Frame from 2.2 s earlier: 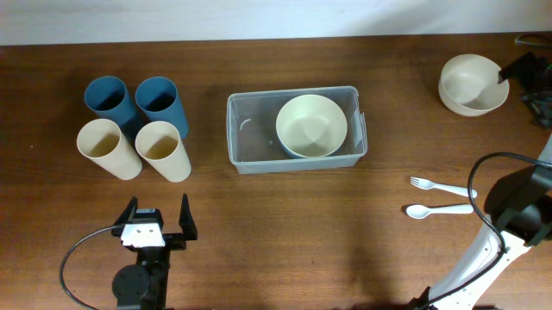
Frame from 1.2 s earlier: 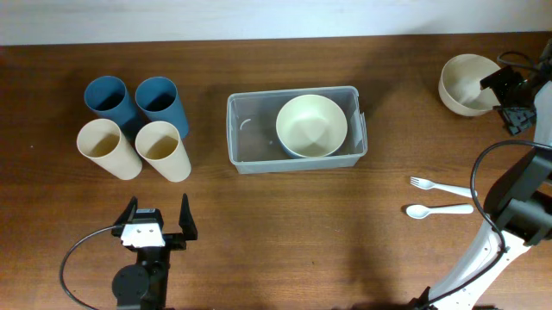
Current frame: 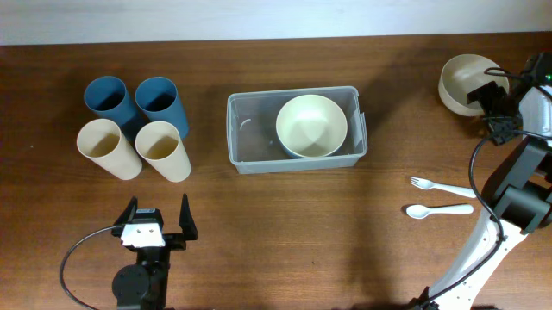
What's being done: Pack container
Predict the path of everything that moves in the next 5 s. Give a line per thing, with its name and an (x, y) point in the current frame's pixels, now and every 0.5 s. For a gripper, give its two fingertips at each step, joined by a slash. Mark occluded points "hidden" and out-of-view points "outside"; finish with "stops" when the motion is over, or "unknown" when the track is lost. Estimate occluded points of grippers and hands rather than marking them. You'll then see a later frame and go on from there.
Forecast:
cream bowl: (473, 85) (468, 85) (464, 84) (458, 77) (428, 56) (340, 77) (308, 113) (309, 116) (310, 119) stops
robot's right gripper: (470, 104)/(487, 135) (475, 113)/(482, 126) (478, 120)/(478, 120) (472, 101)/(472, 101) (451, 75)/(451, 75) (356, 86)/(356, 86) (343, 112)/(343, 112) (342, 115)/(342, 115) (343, 114)/(343, 114) (341, 120)/(342, 120) (339, 118)/(344, 118)

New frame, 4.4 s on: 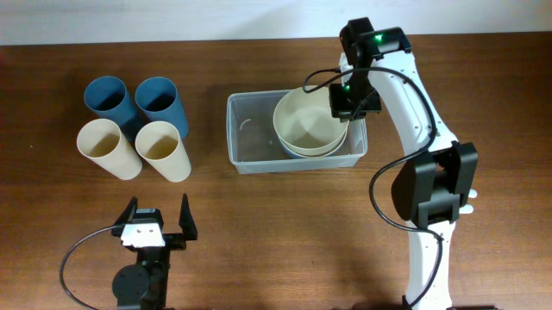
robot's left gripper: (136, 199)/(182, 195) (136, 199)/(182, 195) (136, 199)/(182, 195) (136, 199)/(182, 195) (136, 199)/(182, 195) (136, 199)/(182, 195) (136, 199)/(182, 195) (136, 199)/(182, 195) (135, 196)/(182, 193) (144, 183)/(194, 191) (152, 143)/(203, 165)
robot's right gripper: (342, 120)/(342, 120) (338, 118)/(344, 119) (341, 118)/(341, 118) (341, 120)/(341, 120) (344, 121)/(344, 121) (364, 84)/(403, 91) (422, 79)/(464, 94) (495, 114)/(530, 145) (498, 127)/(530, 160) stops

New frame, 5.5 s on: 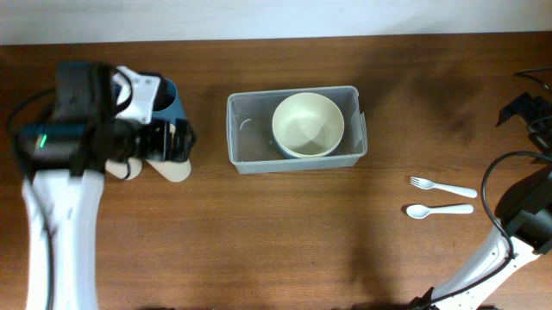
cream cup: (163, 151) (163, 151) (163, 151) (163, 151) (163, 151) (163, 151) (163, 151) (164, 151) (167, 153) (170, 155) (184, 139)
robot's left gripper: (148, 133)/(194, 138) (170, 147)/(211, 147) (158, 153)/(201, 151) (162, 151)/(203, 150) (162, 149)/(203, 148) (174, 153)/(215, 155) (176, 154)/(208, 156) (184, 155)/(200, 156) (187, 155)/(196, 155) (191, 156)/(191, 156) (192, 150)/(192, 150)

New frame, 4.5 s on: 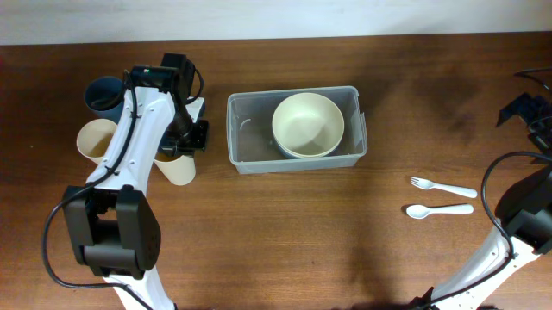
cream cup: (170, 155) (184, 139) (198, 123) (216, 98) (233, 94) (242, 102) (246, 106) (247, 106) (250, 108) stops
robot's left gripper: (191, 156)/(191, 156) (192, 150)/(192, 150) (221, 121)/(221, 121) (240, 97)/(240, 97) (253, 92)/(253, 92) (265, 105)/(265, 105) (262, 107)/(262, 107) (263, 114)/(263, 114) (259, 111)/(268, 113) (250, 104)/(271, 109) (241, 71)/(266, 75)

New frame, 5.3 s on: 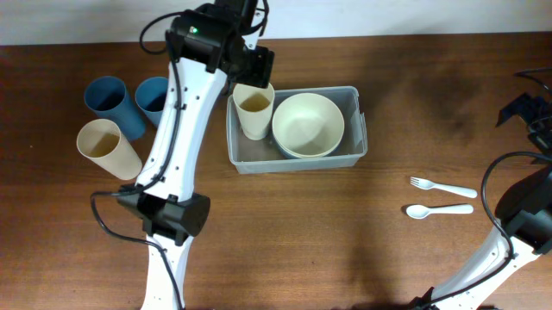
cream cup: (109, 149) (109, 149) (109, 149) (109, 149) (109, 149) (109, 149) (109, 149) (110, 150) (113, 154) (105, 158) (81, 125)
robot's left gripper: (232, 68)/(263, 73) (110, 60)/(165, 51) (37, 149)/(83, 119) (43, 170)/(80, 135) (60, 166)/(97, 135) (76, 175)/(113, 147) (85, 171)/(106, 154) (93, 169)/(102, 162) (99, 166)/(99, 166) (87, 172)/(87, 172) (48, 155)/(48, 155)

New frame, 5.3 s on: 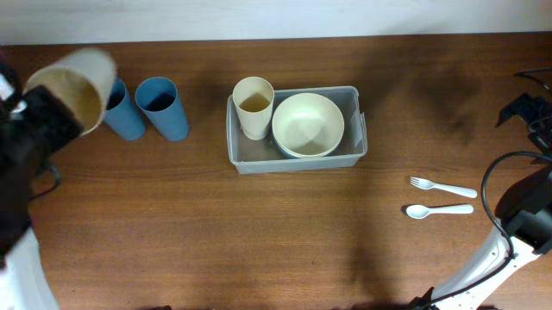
cream cup: (71, 91) (194, 69) (243, 69) (242, 78) (245, 86) (249, 96) (252, 106) stops
robot's left gripper: (55, 106)/(55, 106) (181, 53)/(181, 53) (221, 71)/(222, 71) (216, 83)/(217, 83) (218, 86)/(218, 86) (215, 86)/(221, 86) (211, 81)/(227, 80) (108, 94)/(156, 75) (64, 107)/(103, 76) (75, 127)/(107, 96) (75, 133)/(105, 102)

